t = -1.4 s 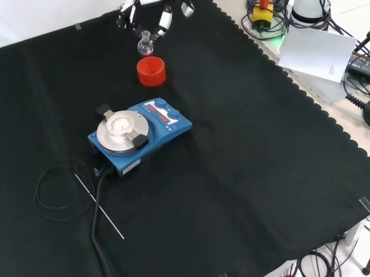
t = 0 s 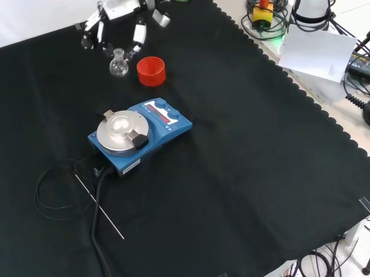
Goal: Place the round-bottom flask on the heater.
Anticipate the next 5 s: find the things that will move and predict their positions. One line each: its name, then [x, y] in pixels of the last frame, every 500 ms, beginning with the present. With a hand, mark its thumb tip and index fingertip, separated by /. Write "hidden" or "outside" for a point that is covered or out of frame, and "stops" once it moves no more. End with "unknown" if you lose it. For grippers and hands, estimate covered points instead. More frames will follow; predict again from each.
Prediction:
clear glass round-bottom flask: [119, 64] [114, 84] [115, 94] [115, 105] [116, 112] [117, 115] [117, 118] [118, 119] stops
white robot hand: [126, 57]/[112, 54] [121, 77]/[105, 74] [121, 87]/[105, 85] [122, 98]/[104, 97] [122, 105]/[104, 104] [123, 108]/[105, 107] [122, 110]/[104, 110] [124, 112]/[105, 112] [126, 109]/[105, 110] [129, 106]/[101, 107] [132, 102]/[96, 104]

